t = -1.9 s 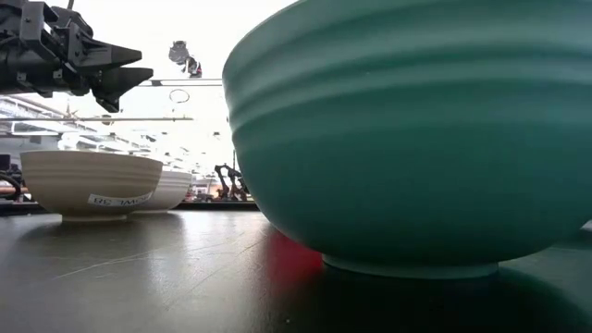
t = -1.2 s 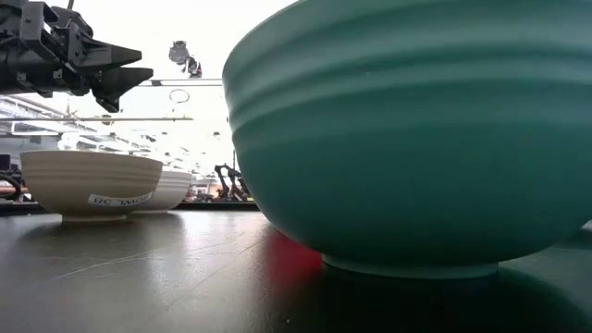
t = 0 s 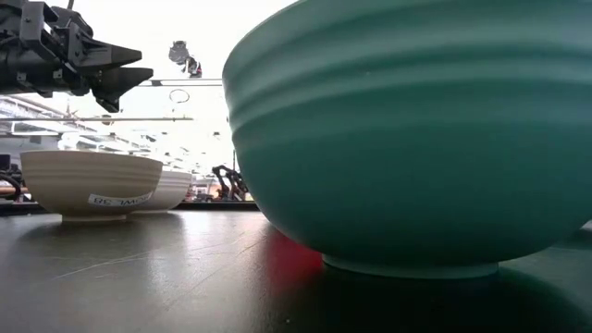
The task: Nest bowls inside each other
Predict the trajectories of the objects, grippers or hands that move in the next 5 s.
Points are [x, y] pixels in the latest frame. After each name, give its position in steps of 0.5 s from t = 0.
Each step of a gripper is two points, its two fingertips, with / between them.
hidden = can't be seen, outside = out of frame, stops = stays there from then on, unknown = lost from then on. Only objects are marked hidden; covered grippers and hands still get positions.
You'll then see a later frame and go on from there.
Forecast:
left gripper: [142, 56]/[154, 72] [142, 56]/[154, 71] [142, 56]/[154, 71] [141, 46]/[152, 62] [139, 36]/[150, 52] [131, 15]/[145, 31] stops

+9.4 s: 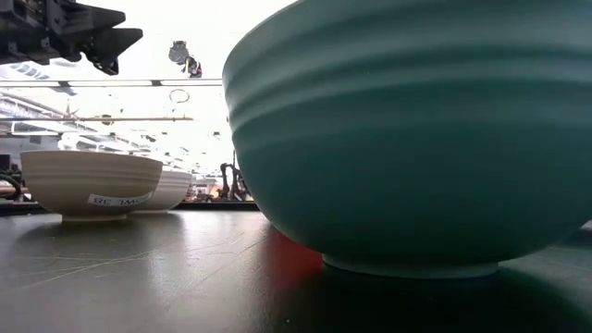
left gripper: [126, 16]/[142, 32] [125, 15]/[142, 32] [123, 14]/[141, 32] [122, 14]/[141, 31] [121, 15]/[141, 32] [121, 17]/[141, 34] [126, 21]/[143, 39] [145, 31]/[154, 46] [164, 40]/[165, 53] [184, 53]/[181, 64] [198, 51]/[196, 66]

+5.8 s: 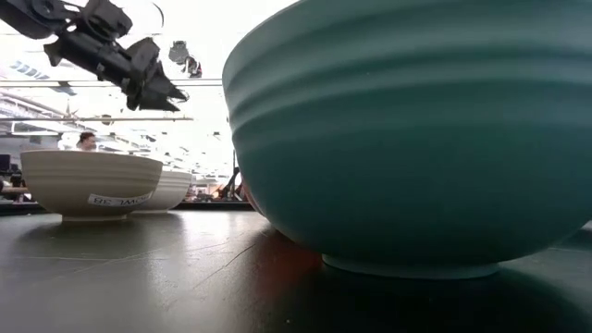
white ribbed bowl: [154, 191] [154, 191] [154, 191] [154, 191] [154, 191] [154, 191] [154, 191] [154, 191] [170, 168] [190, 140] [209, 112]
left gripper: [187, 98]/[179, 110] [175, 123]/[176, 127] [164, 148]/[172, 143] [163, 153]/[169, 150] [161, 160]/[165, 157] [159, 169]/[162, 165] [158, 178]/[158, 175] [161, 182]/[161, 179] [172, 158]/[172, 155] [186, 128]/[187, 124] [198, 98]/[199, 93]

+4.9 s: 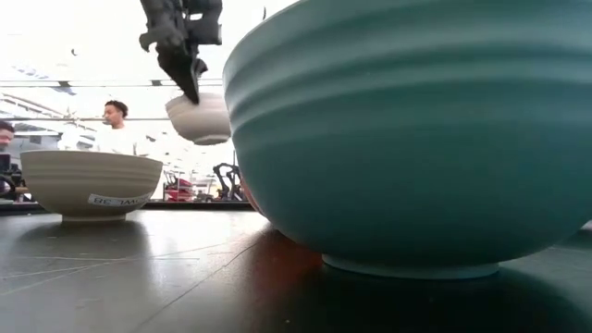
white ribbed bowl: [206, 117] [221, 89] [281, 41] [305, 44] [316, 67] [335, 63] hidden hidden hidden hidden hidden
left gripper: [197, 105]/[198, 100] [204, 72]/[205, 68] [240, 19]/[244, 14] [248, 19]/[253, 14] [253, 41]/[263, 34] [272, 30]/[281, 24] [298, 81]/[311, 74] [300, 89]/[314, 81] [301, 95]/[319, 87] [297, 90]/[322, 83] [283, 67]/[309, 61]

